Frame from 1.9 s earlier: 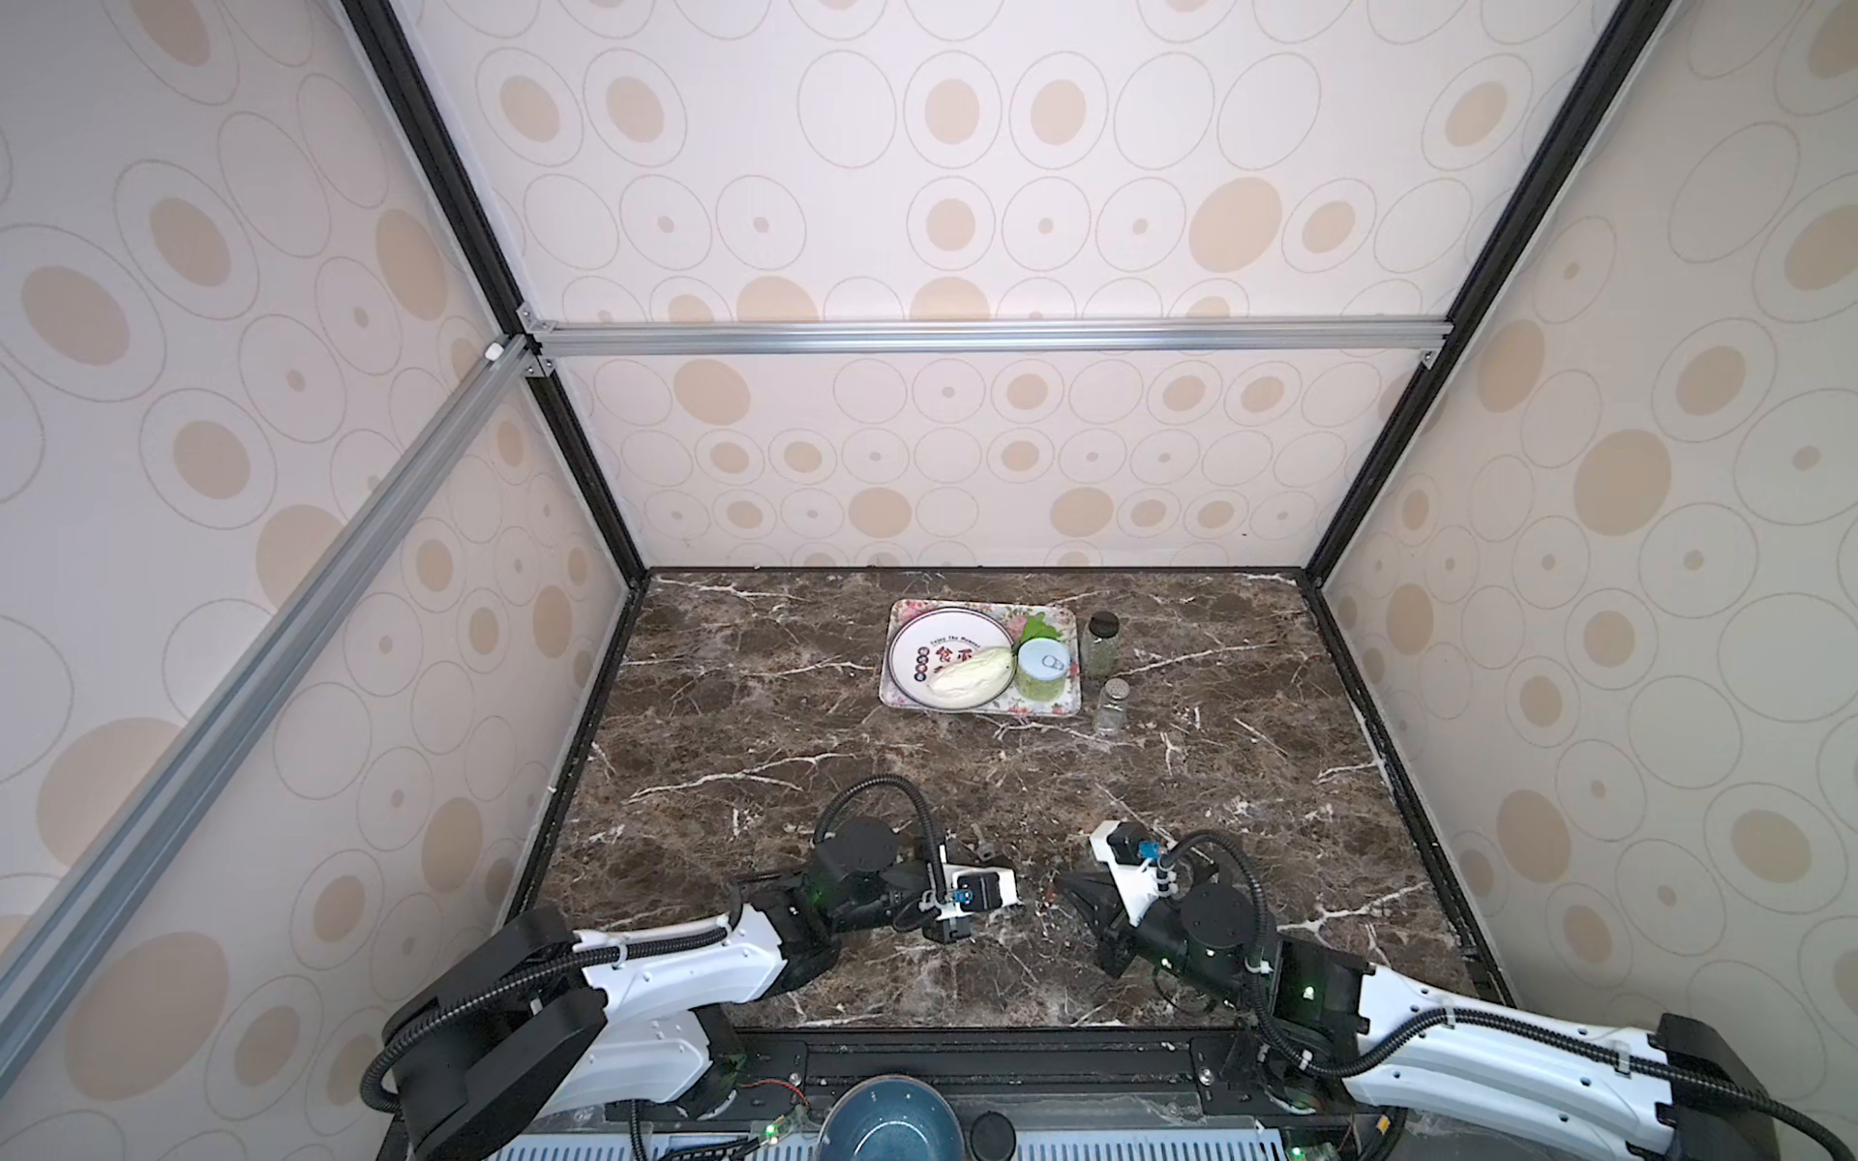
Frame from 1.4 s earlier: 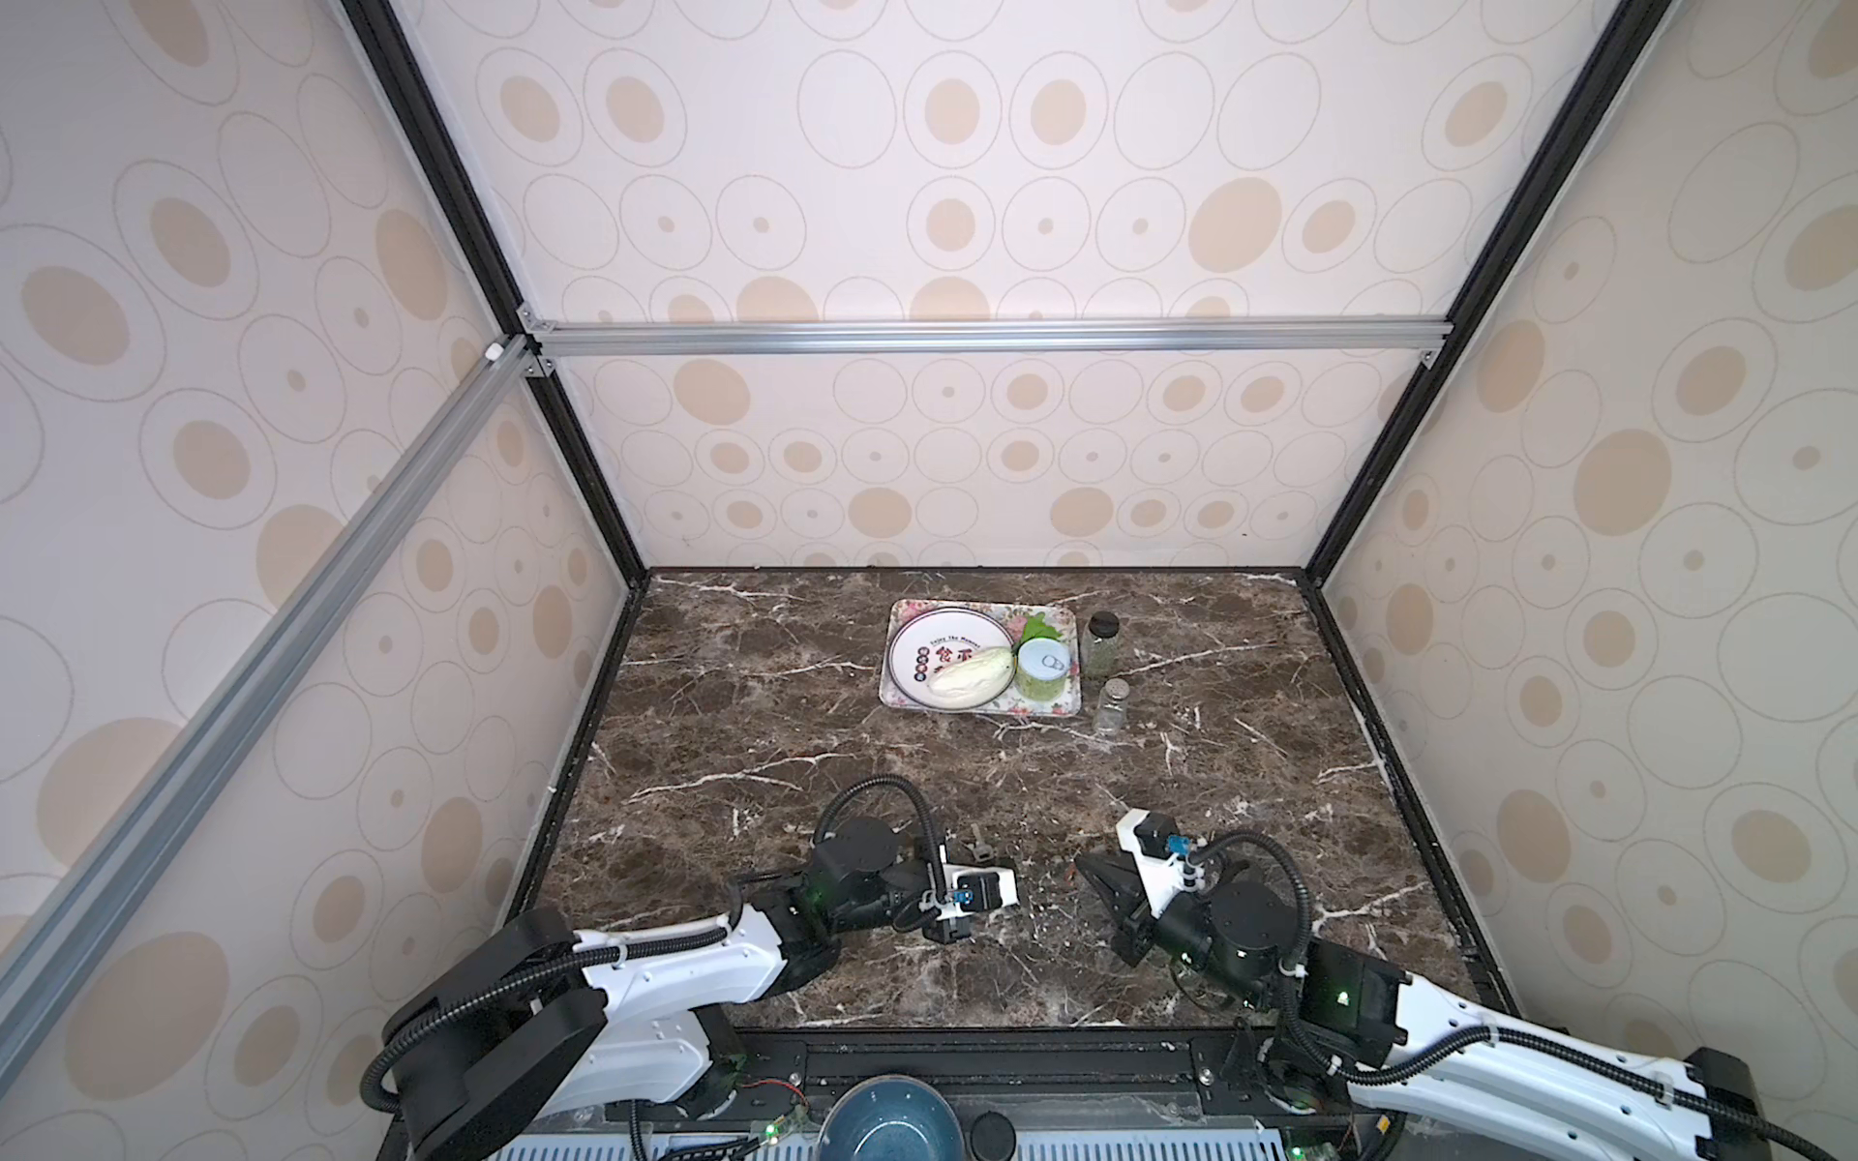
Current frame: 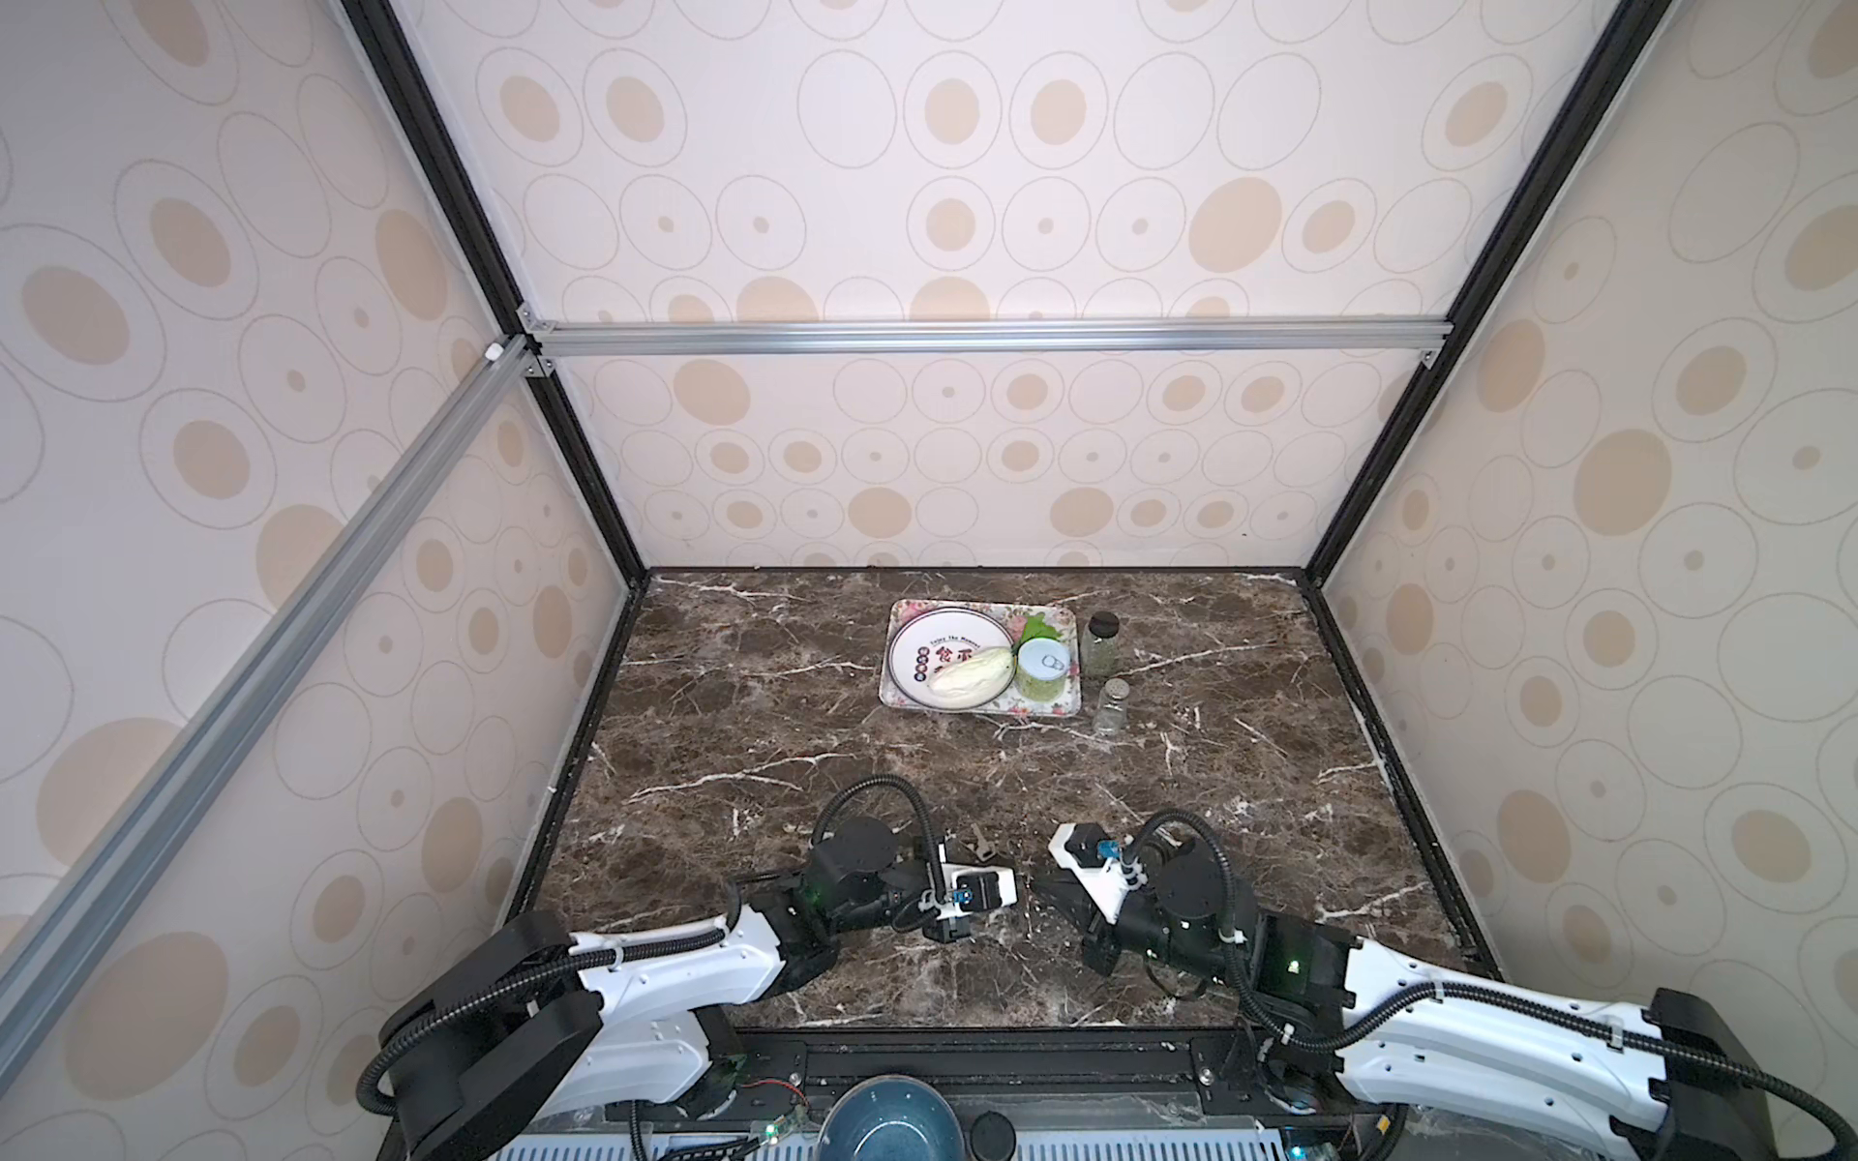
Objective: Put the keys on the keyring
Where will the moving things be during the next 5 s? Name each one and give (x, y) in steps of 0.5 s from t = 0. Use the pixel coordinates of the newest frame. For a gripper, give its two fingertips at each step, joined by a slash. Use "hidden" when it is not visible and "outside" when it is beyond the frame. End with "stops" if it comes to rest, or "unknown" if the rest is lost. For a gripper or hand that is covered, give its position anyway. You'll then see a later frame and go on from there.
robot's right gripper: (1032, 882)/(1032, 882) (1031, 881)/(1031, 881) (1027, 873)/(1027, 873) (1034, 866)/(1034, 866) (1033, 862)/(1033, 862) (1038, 857)/(1038, 857) (1047, 855)/(1047, 855) (1053, 854)/(1053, 854) (1053, 854)/(1053, 854) (1097, 835)/(1124, 819) (1090, 827)/(1117, 810)

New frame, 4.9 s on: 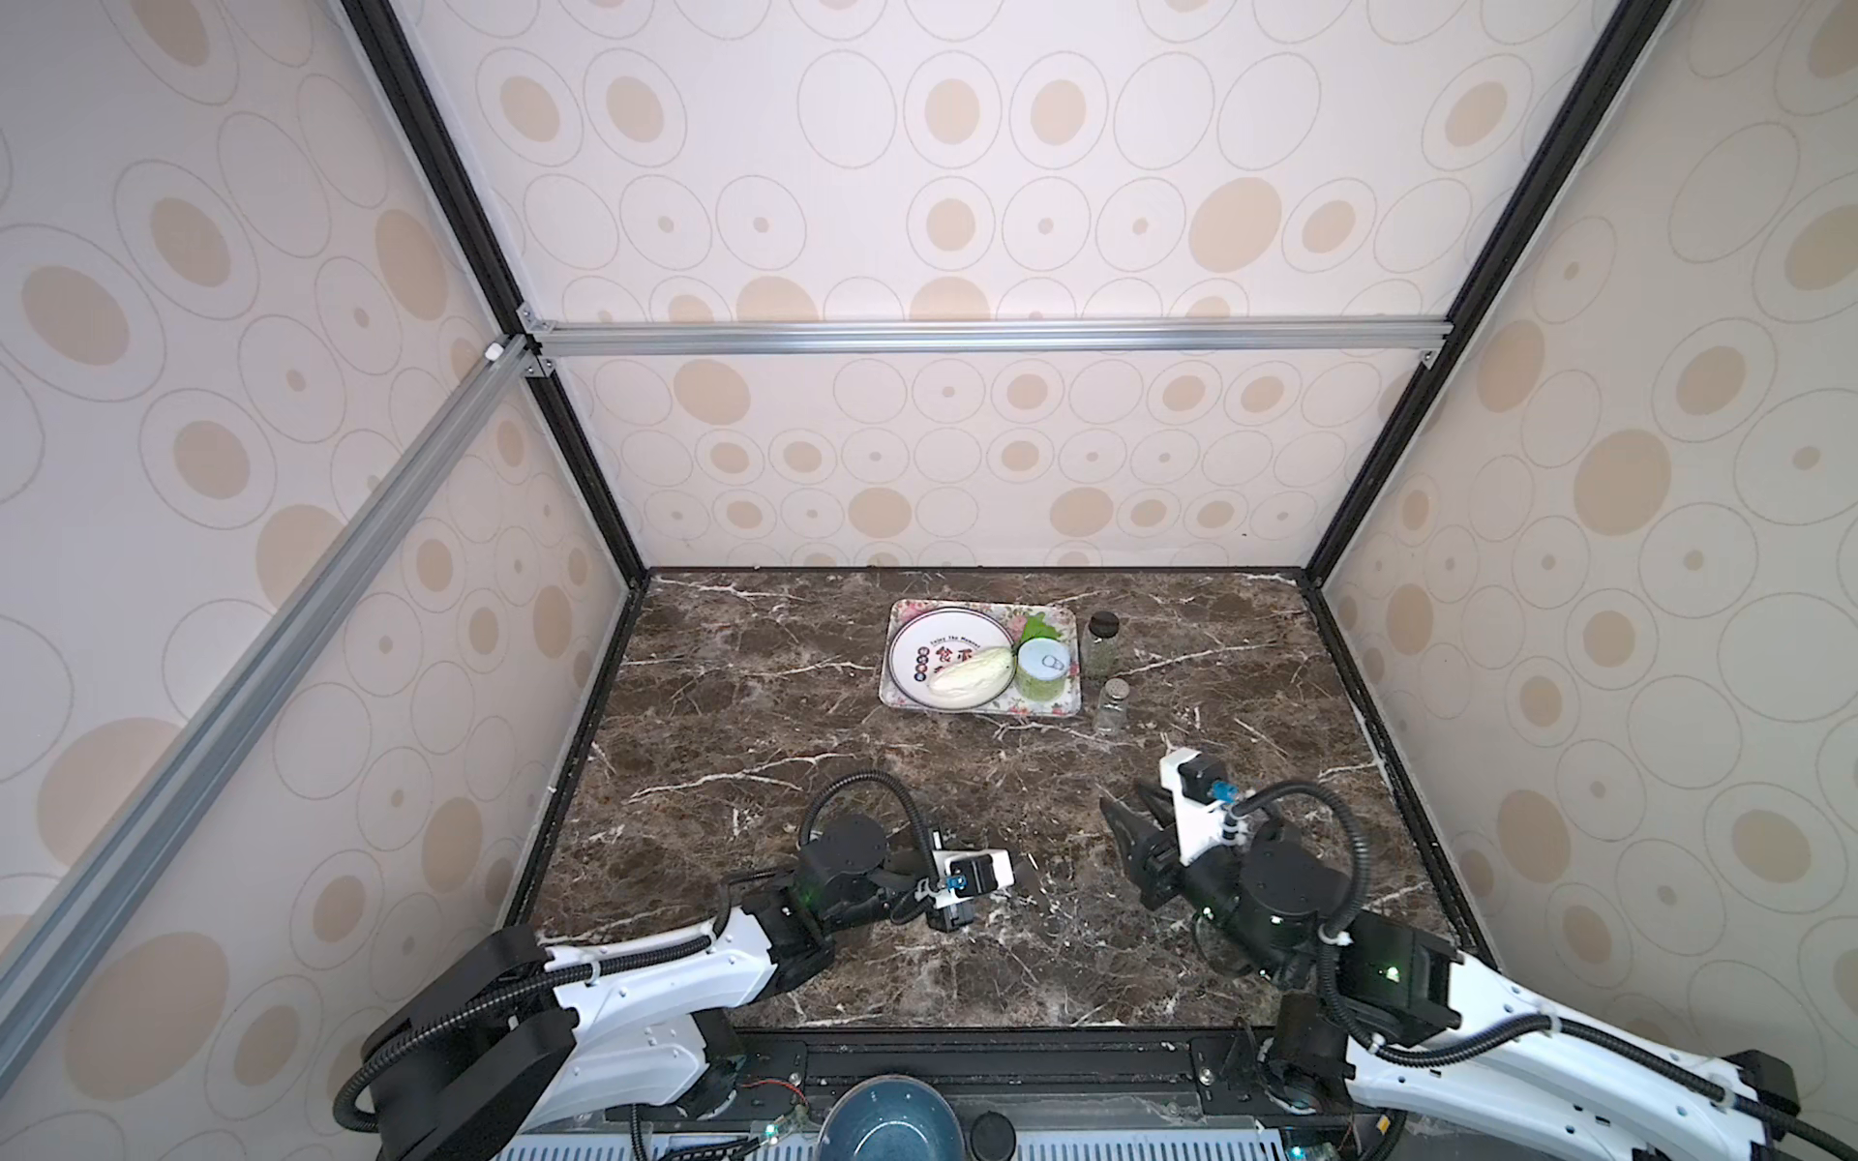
robot's right gripper: (1102, 801)/(1130, 785) (1068, 838)/(1092, 817) (1043, 859)/(1060, 840) (1031, 871)/(1045, 851) (1015, 888)/(1032, 865) (1016, 881)/(1031, 860) (1017, 879)/(1027, 863) (1021, 871)/(1022, 871) (1040, 856)/(1040, 856) stops

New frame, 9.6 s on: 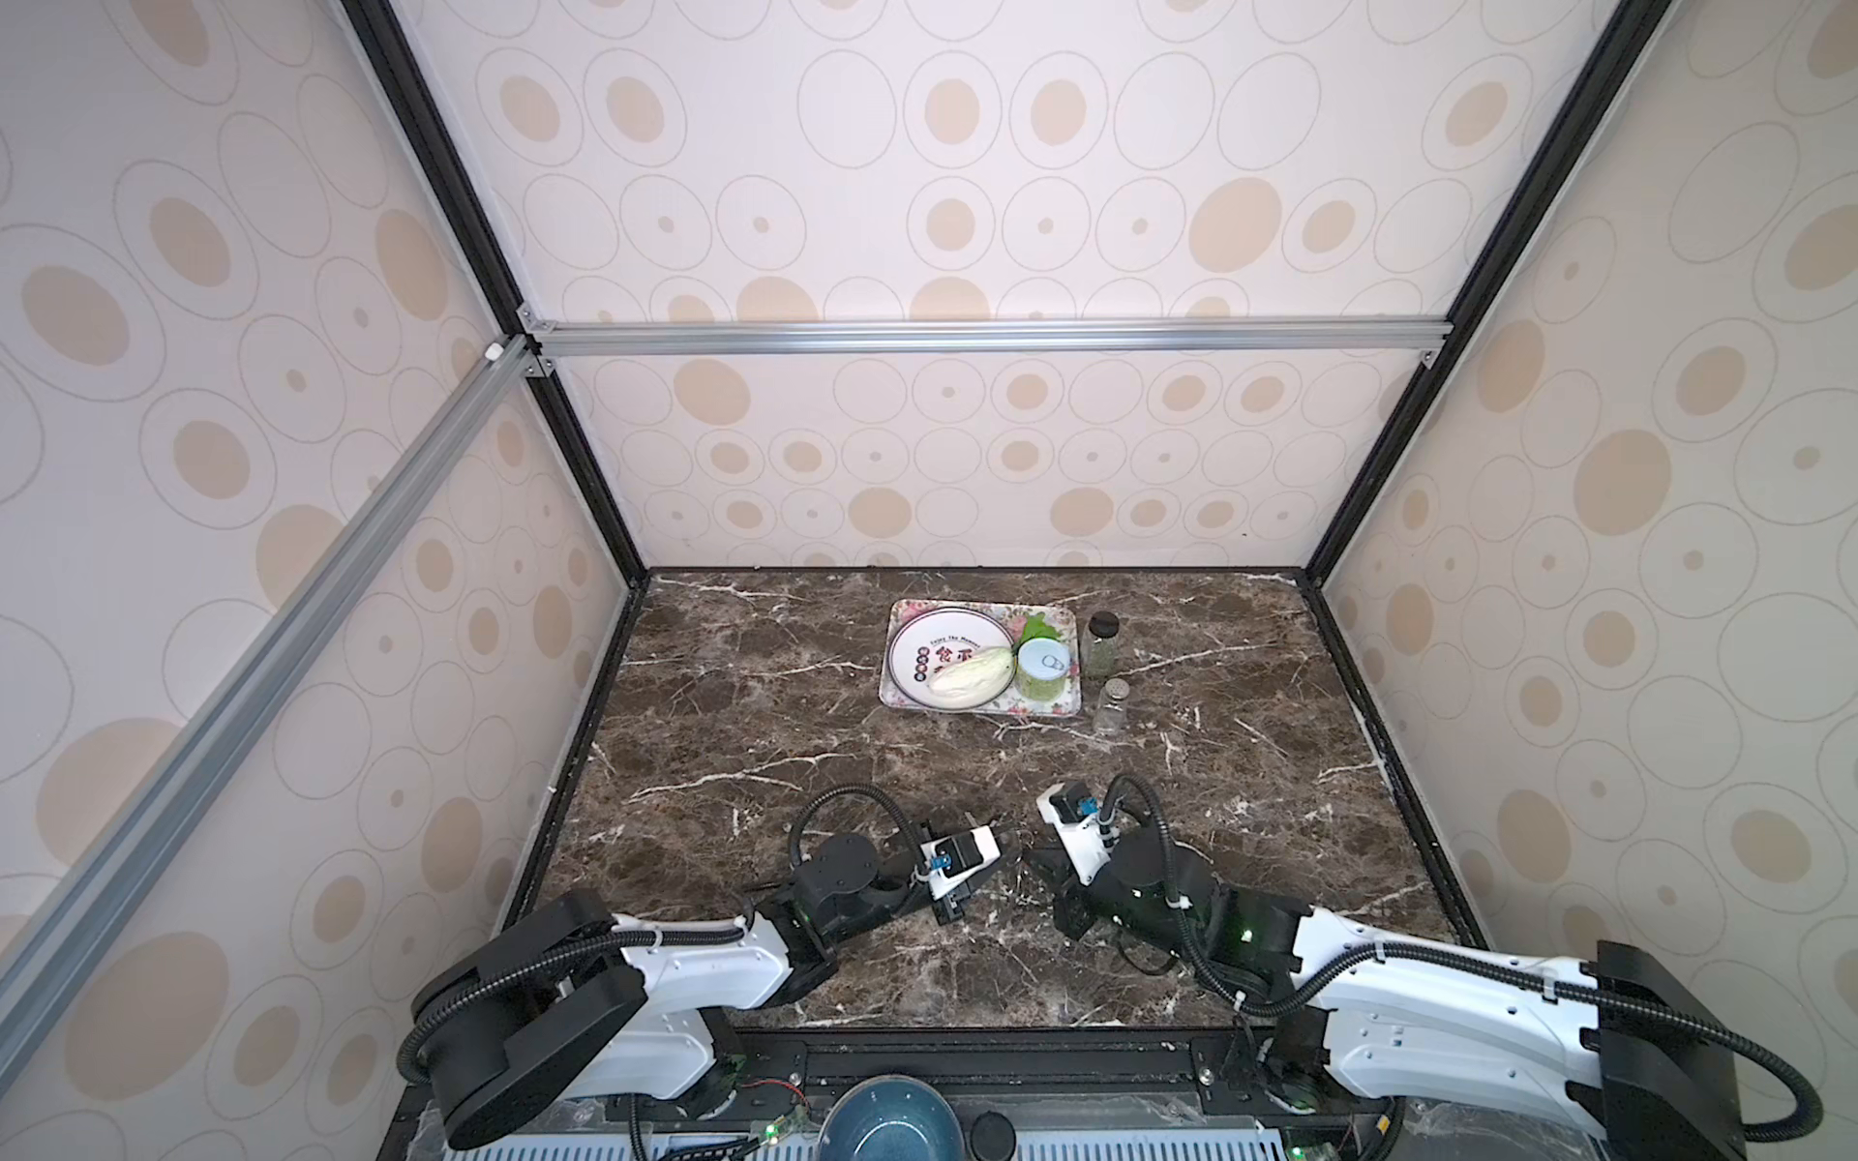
metal keyring: (1019, 856) (1015, 853) (1004, 873) (994, 907) (1002, 925) (1016, 920) (1021, 917) (1025, 912) (1025, 908) (1010, 914) (1010, 920)
robot's left gripper: (1012, 833)/(1020, 852) (1005, 826)/(1014, 845) (1012, 842)/(1020, 861) (989, 889)/(996, 906) (998, 913)/(1005, 934) (1016, 905)/(1024, 927) (1020, 904)/(1029, 925) (1030, 910)/(1031, 912) stops
robot's right gripper: (1025, 850)/(1025, 850) (1021, 857)/(1021, 857) (1034, 871)/(1034, 871) (1036, 909)/(1036, 908) (1045, 909)/(1045, 909) (1041, 906)/(1041, 906) (1040, 909)/(1040, 908) (1044, 905)/(1044, 904) (1044, 907)/(1044, 906) (1029, 919)/(1031, 916) (1023, 939)/(1036, 917)

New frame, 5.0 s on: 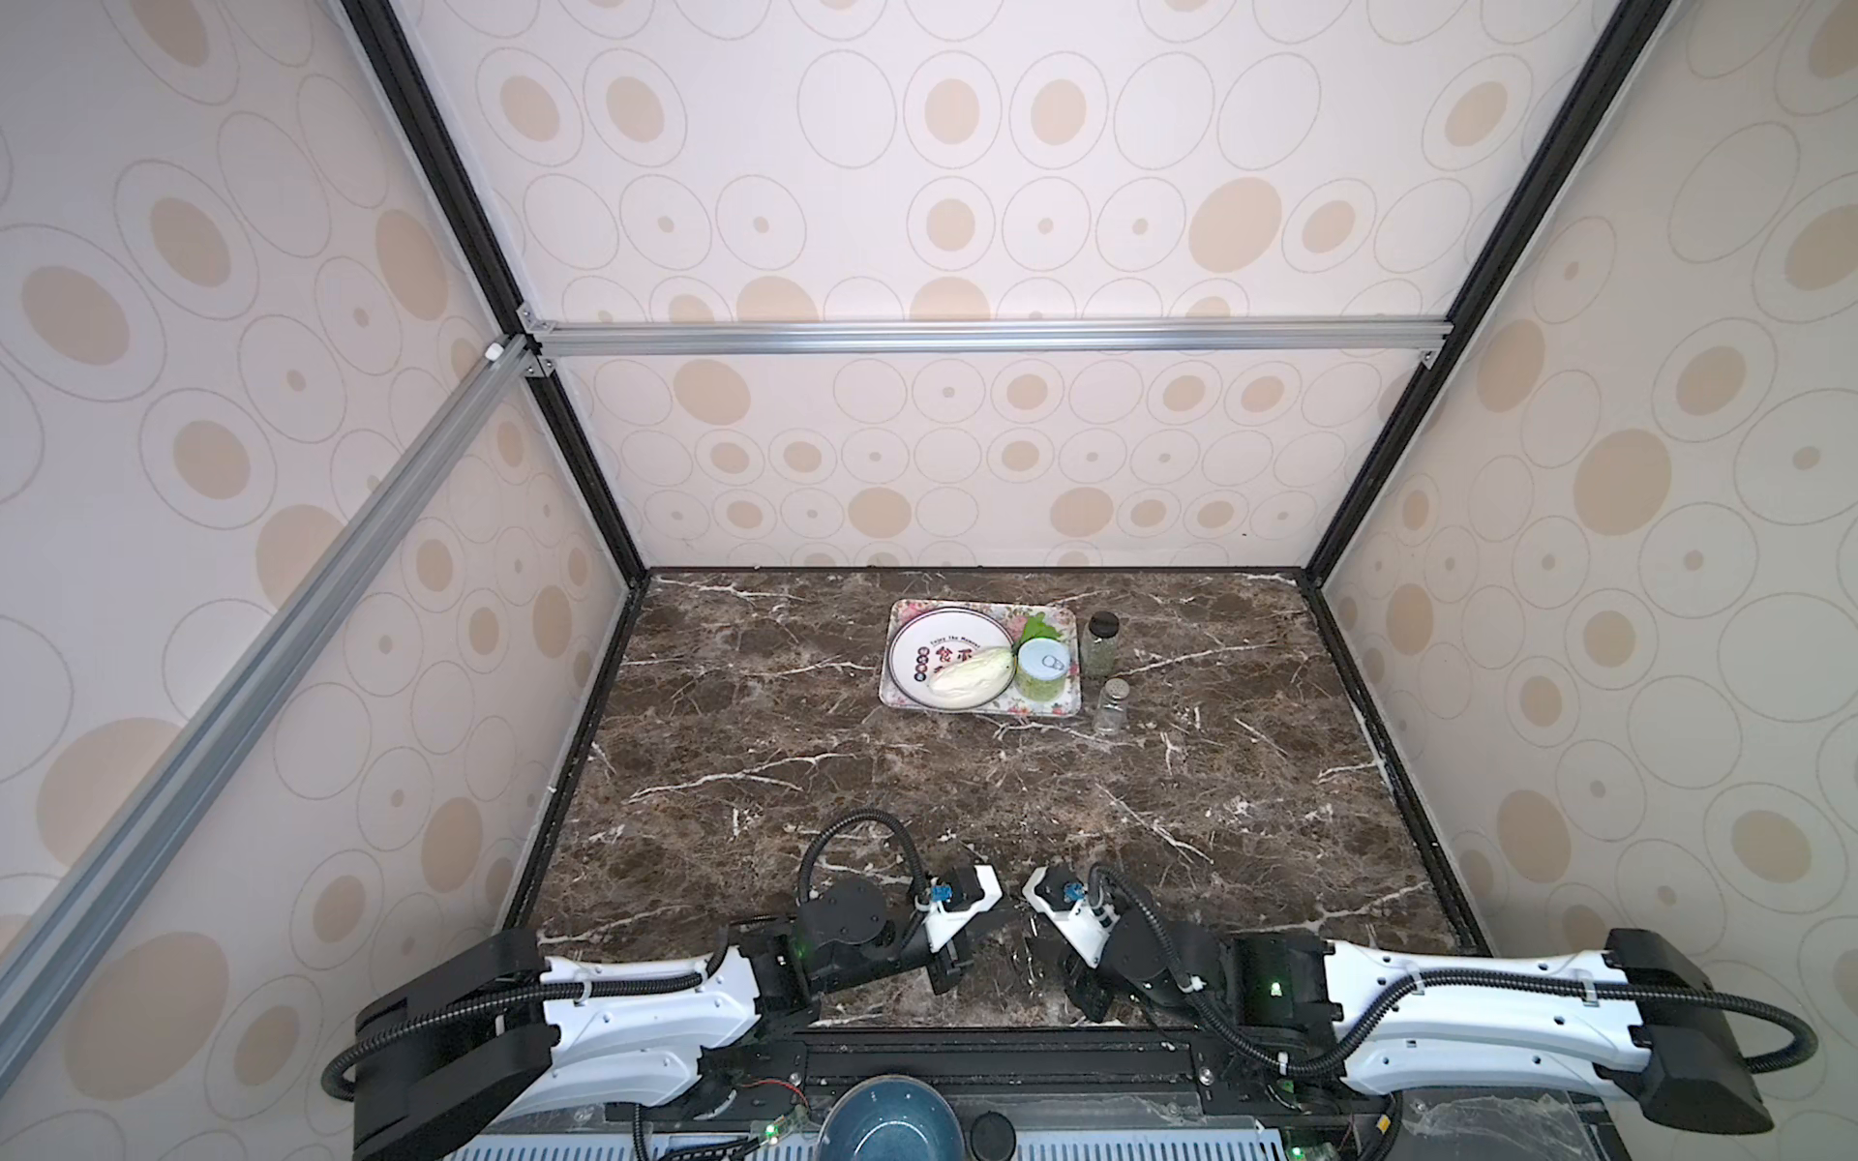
robot's left gripper: (1020, 912)/(1020, 912) (1000, 922)/(1000, 922) (996, 925)/(996, 925) (992, 929)/(992, 930) (992, 930)/(992, 930) (979, 906)/(989, 933) (992, 896)/(1001, 922) (999, 907)/(1004, 923) (1000, 903)/(1000, 904) stops
robot's right gripper: (1023, 939)/(1036, 917) (992, 948)/(1008, 924) (991, 952)/(1006, 922) (993, 938)/(999, 926) (996, 933)/(997, 931) (1007, 910)/(1008, 909) (1006, 907)/(1007, 906) stops

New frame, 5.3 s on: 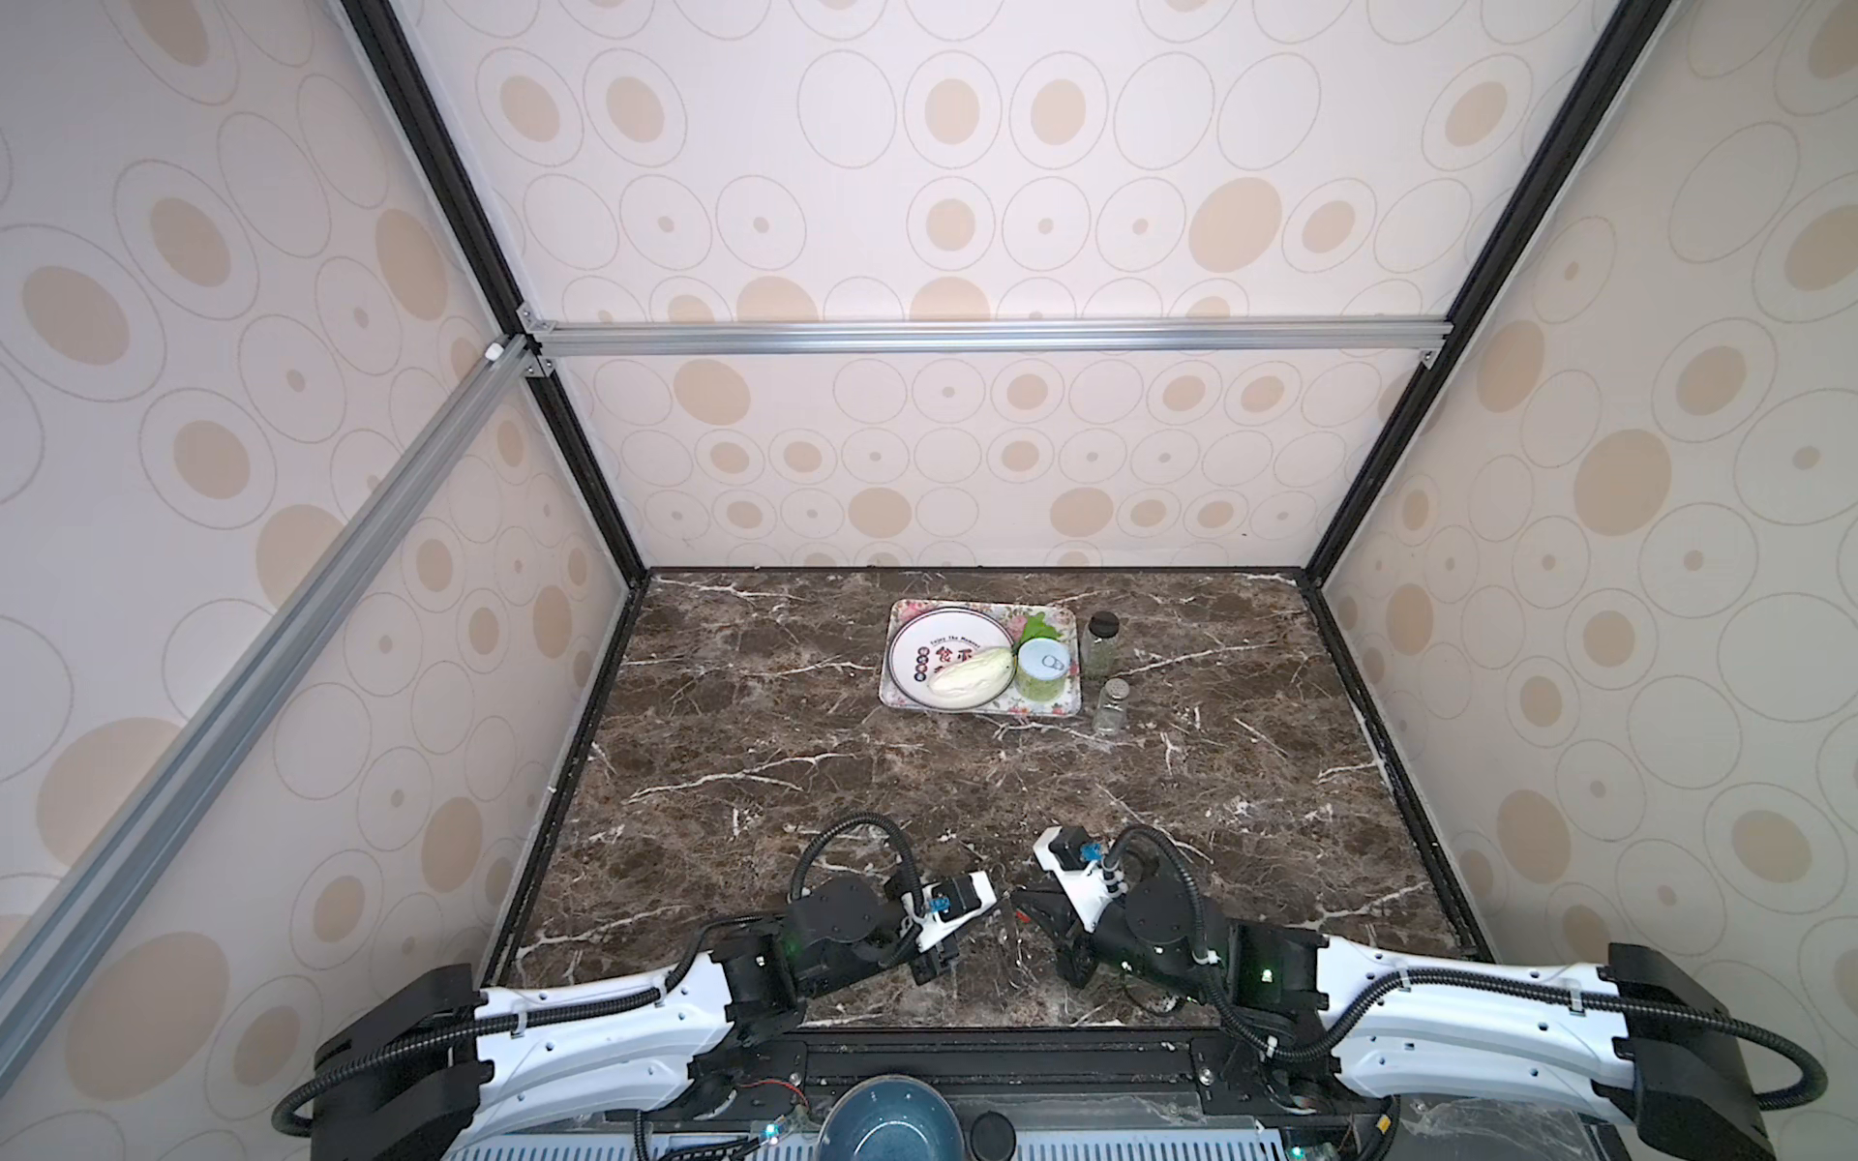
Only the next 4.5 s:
metal keyring: (1007, 911) (1016, 903) (1022, 900) (1025, 839) (1007, 865) (999, 863) (995, 868) (994, 879) stops
small red key: (1016, 920) (1019, 920) (1028, 914) (1022, 839) (1004, 856) (1004, 850) (1005, 855) (1006, 868) stops
robot's left gripper: (996, 891)/(1002, 905) (1006, 884)/(1012, 901) (1011, 886)/(1011, 886) (1017, 814)/(1018, 814) (1002, 844)/(1002, 844) (994, 850)/(995, 850) (985, 841)/(985, 841) (997, 864)/(997, 865) (1004, 881)/(1004, 882) (999, 867)/(999, 867)
robot's right gripper: (1015, 892)/(1016, 891) (1015, 892)/(1015, 891) (1020, 888)/(1021, 888) (1023, 812)/(1023, 811) (1013, 836)/(1013, 836) (1006, 844)/(1015, 836) (1017, 855)/(1034, 839) (995, 878)/(1014, 855) (994, 878)/(1010, 858) (1009, 856)/(1010, 855)

